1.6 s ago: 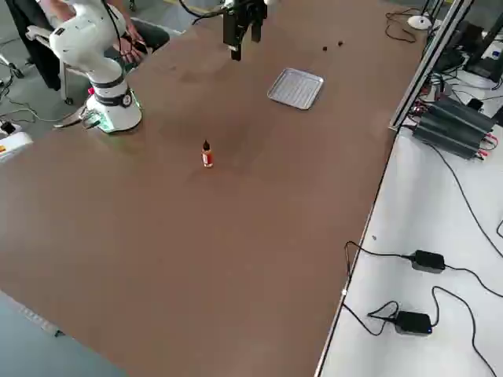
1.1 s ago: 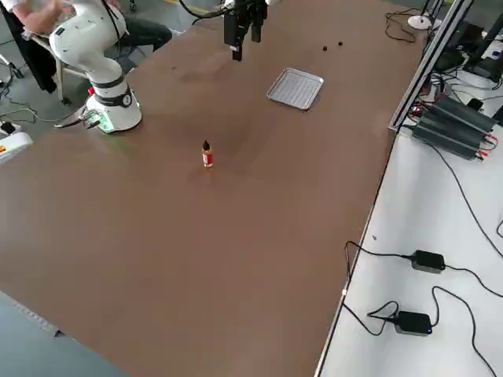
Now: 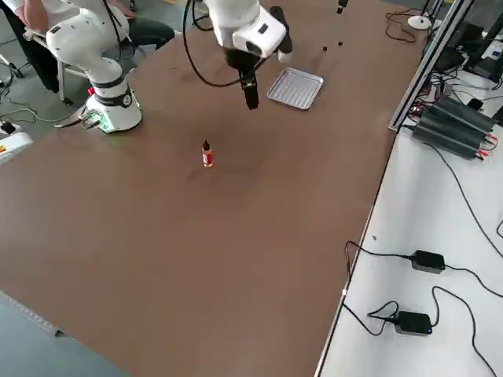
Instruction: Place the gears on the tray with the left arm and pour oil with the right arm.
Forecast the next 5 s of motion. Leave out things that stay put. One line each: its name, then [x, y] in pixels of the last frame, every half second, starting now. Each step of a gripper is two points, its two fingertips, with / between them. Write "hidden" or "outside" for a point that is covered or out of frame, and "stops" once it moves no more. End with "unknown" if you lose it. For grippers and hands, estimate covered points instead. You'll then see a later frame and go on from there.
small black gear: [325, 49] [325, 49] [325, 49] [325, 49] [325, 48] [325, 48] [333, 47] [312, 58] [304, 71] [299, 84] [296, 92]
left gripper: [253, 108]/[250, 93] [246, 133]/[235, 118] [239, 158]/[220, 143] [232, 168]/[210, 155] [224, 169]/[203, 159] [216, 170]/[196, 163] [214, 167]/[194, 160] [216, 165]/[196, 158] [216, 163]/[197, 157] stops
right gripper: [339, 13]/[344, 7] [332, 28]/[337, 22] [324, 42]/[329, 38] [322, 48]/[326, 45] [323, 49]/[327, 46] [325, 50]/[327, 47] [332, 49]/[335, 46] [311, 60]/[313, 57] [303, 73]/[305, 70] [298, 86]/[301, 83] [303, 85]/[306, 81]

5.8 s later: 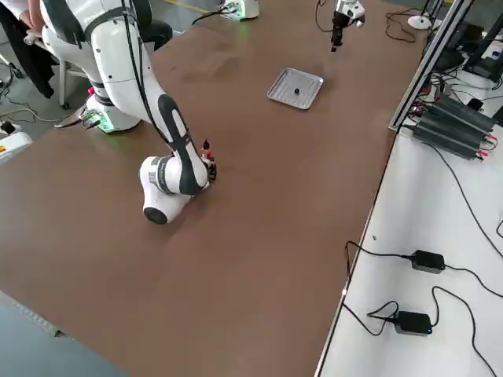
small oil bottle with black nozzle: [207, 154] [216, 147] [224, 140] [239, 124] [256, 111] [270, 102] [276, 97] [279, 94] [278, 95] [279, 93] [283, 86]
small black gear: [340, 43] [340, 43] [340, 43] [340, 43] [342, 43] [344, 42] [338, 47] [328, 55] [311, 76] [301, 89] [301, 89]
left gripper: [212, 159]/[204, 156] [220, 152]/[212, 149] [229, 145]/[220, 142] [244, 130]/[235, 127] [260, 116]/[252, 113] [273, 108]/[265, 105] [279, 102]/[271, 99] [282, 99]/[274, 96] [281, 101]/[273, 97] [282, 99]/[274, 95] [286, 93]/[278, 89]
right gripper: [332, 51]/[338, 45] [335, 46]/[339, 41] [337, 41]/[341, 36] [338, 43]/[341, 39] [340, 44]/[343, 42] [343, 44]/[345, 42] [337, 48]/[339, 46] [327, 57]/[329, 54] [310, 77]/[313, 75] [309, 79]/[311, 76] [333, 54]/[331, 49]

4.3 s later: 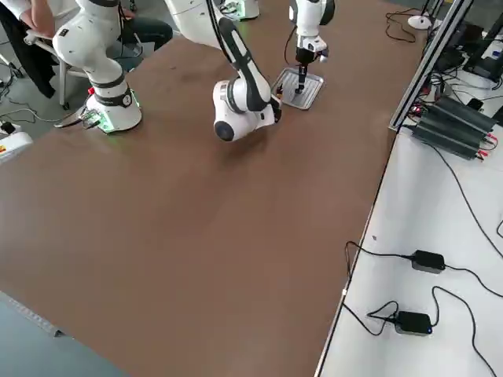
small oil bottle with black nozzle: [277, 96] [281, 89] [285, 82] [289, 75] [291, 69] [291, 64] [291, 62] [290, 59] stops
left gripper: [281, 101]/[273, 98] [284, 95]/[277, 91] [288, 89]/[281, 85] [292, 82]/[284, 78] [293, 76]/[286, 71] [292, 71]/[286, 65] [290, 67]/[286, 61] [288, 64]/[285, 56] [284, 61]/[285, 53] [284, 58]/[287, 51] [286, 57]/[290, 50]
right gripper: [300, 90]/[303, 87] [323, 64]/[323, 60] [346, 38]/[343, 32] [369, 13]/[364, 5] outside outside outside outside outside outside outside

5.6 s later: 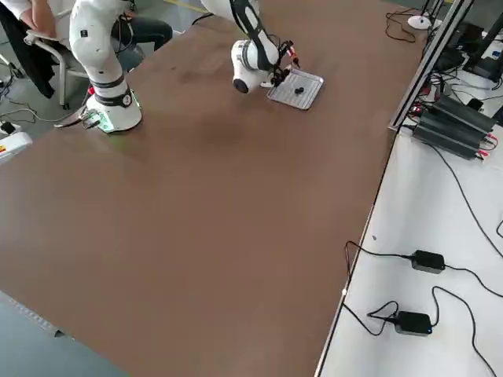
small oil bottle with black nozzle: [293, 57] [294, 57] [295, 56] [296, 55] [297, 54] [297, 57] [293, 66] [287, 76] [275, 90] [254, 109] [234, 127]
left gripper: [288, 54]/[293, 48] [288, 54]/[294, 48] [289, 55]/[294, 48] [293, 57]/[293, 51] [297, 59]/[292, 54] [300, 63]/[292, 59] [296, 72]/[288, 69] [290, 82]/[282, 79] [278, 96]/[270, 93] [257, 115]/[249, 112] [238, 133]/[229, 130]

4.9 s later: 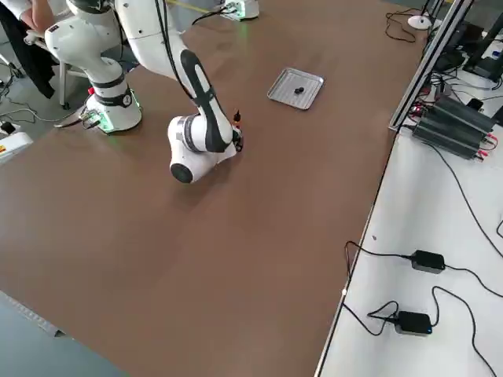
small oil bottle with black nozzle: [237, 124] [224, 137] [217, 146] [216, 149] [216, 151] stops
left gripper: [240, 130]/[232, 127] [229, 143]/[220, 140] [221, 152]/[213, 149] [221, 155]/[212, 152] [222, 158]/[211, 154] [225, 160]/[208, 152] [227, 161]/[206, 151] [228, 155]/[207, 145] [233, 142]/[212, 131] [238, 130]/[218, 116] [243, 117]/[224, 102]

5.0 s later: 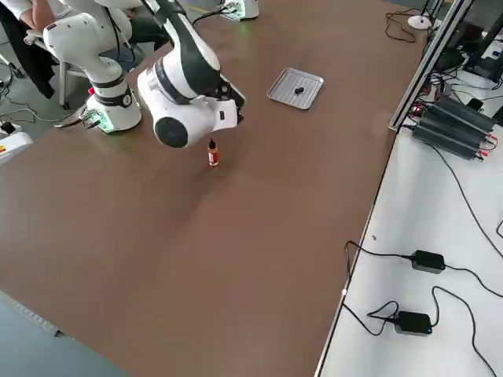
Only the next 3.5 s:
left gripper: [243, 117]/[224, 102] [258, 100]/[247, 86] [273, 83]/[270, 69] [268, 72]/[270, 54] [260, 62]/[269, 42] [251, 51]/[267, 29] [236, 53]/[255, 32] [224, 54]/[244, 34]

